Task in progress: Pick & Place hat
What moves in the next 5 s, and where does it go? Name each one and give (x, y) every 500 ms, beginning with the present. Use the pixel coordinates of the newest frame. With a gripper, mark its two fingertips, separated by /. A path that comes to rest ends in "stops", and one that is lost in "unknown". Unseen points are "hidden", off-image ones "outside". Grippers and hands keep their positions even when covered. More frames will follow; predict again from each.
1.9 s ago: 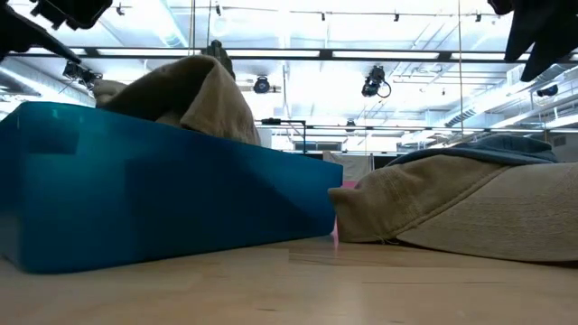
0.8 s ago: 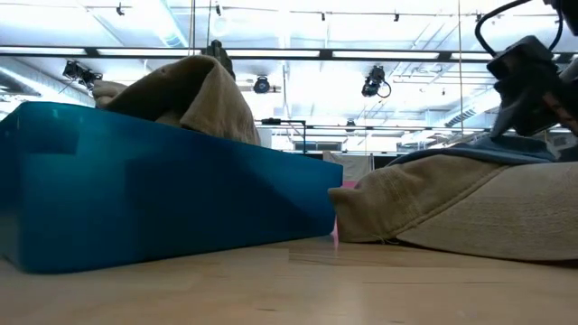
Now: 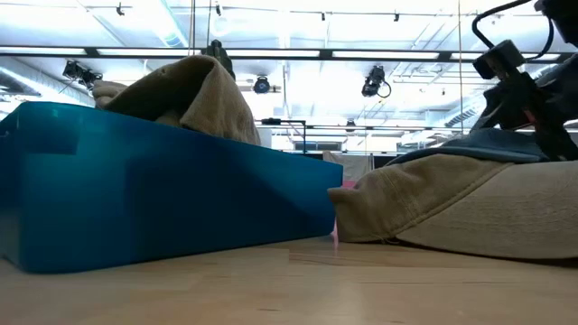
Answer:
blue baseball cap: (471, 156) (453, 121) (433, 41) (438, 9) hidden hidden hidden hidden hidden hidden (262, 0)
robot's right gripper: (464, 142)/(479, 162) (442, 82)/(442, 83) outside outside outside outside outside outside outside outside outside

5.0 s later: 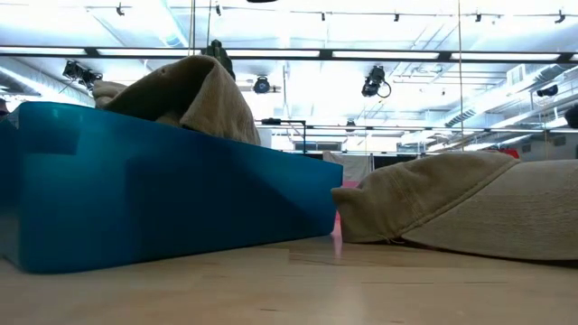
blue baseball cap: (262, 0) (265, 1) (267, 2) hidden (294, 12) (296, 7) (300, 3) (303, 5) (314, 6) (322, 3) (326, 2)
robot's right gripper: outside outside outside outside outside/(427, 32) (400, 2)/(390, 39) outside/(350, 8) outside/(338, 4) outside outside outside

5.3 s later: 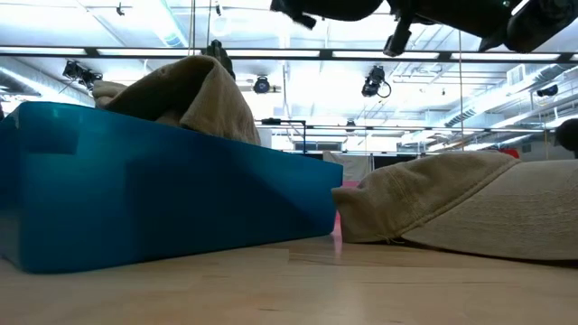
blue baseball cap: (329, 2) (343, 53) (357, 105) (365, 139) (364, 148) (365, 157) (373, 168) (368, 174) (363, 170) (343, 140) (368, 132)
robot's left gripper: outside outside outside outside outside (240, 8)/outside (240, 10)/outside (239, 15)/outside (238, 17)/(260, 2) stops
robot's right gripper: outside (378, 30)/(378, 31) (392, 86)/(392, 86) (392, 123)/(392, 124) (382, 130)/(382, 130) (386, 133)/(387, 134) (389, 154)/(389, 154) (378, 163)/(378, 163) (379, 159)/(380, 159) (374, 119)/(374, 120) (404, 105)/(404, 105)

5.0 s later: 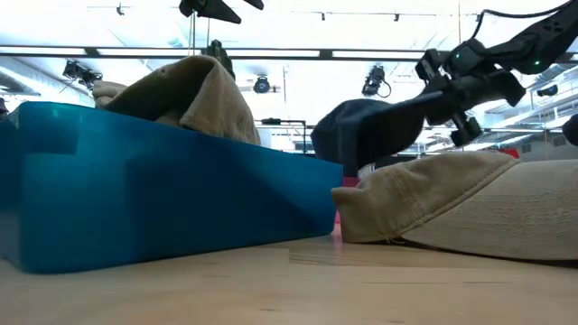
blue baseball cap: (368, 132) (374, 160) (376, 166) (377, 172) (372, 181) (371, 184) stops
robot's right gripper: (404, 105)/(404, 105) (405, 139)/(405, 140) (394, 149)/(394, 150) (392, 154)/(392, 155) (387, 163)/(388, 164) (384, 167)/(386, 170) (377, 147)/(393, 174) (395, 147)/(421, 165) (407, 128)/(430, 141) (492, 107)/(514, 117) (487, 100)/(513, 120)

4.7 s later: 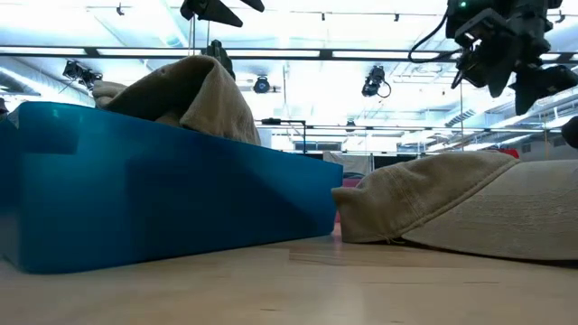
tan baseball cap: (471, 205) (471, 205) (471, 205) (471, 205) (471, 205) (471, 205) (471, 205) (457, 203) (447, 190) (440, 172) (429, 113)
robot's right gripper: (498, 96)/(523, 112) (497, 98)/(528, 122) (504, 114)/(546, 145) (482, 118)/(519, 148) (567, 119)/outside (576, 137)/outside outside (549, 159)/outside (506, 130)/(542, 165) (512, 123)/(513, 125) (500, 42)/(500, 43)

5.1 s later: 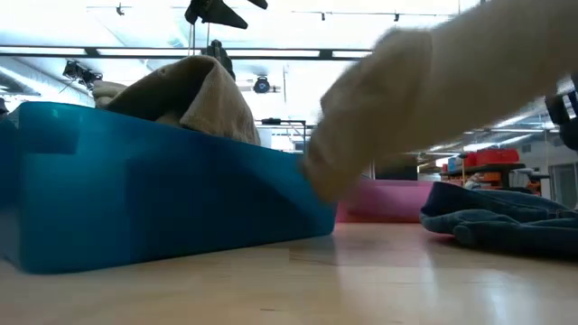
tan baseball cap: (426, 88) hidden hidden hidden hidden hidden hidden hidden (319, 2) (312, 9) (289, 14)
robot's left gripper: (245, 26)/(263, 6) (264, 6)/outside (256, 3)/outside outside outside outside outside outside outside outside outside
robot's right gripper: (499, 18)/(499, 18) outside outside outside outside outside outside outside outside outside outside/(414, 11)

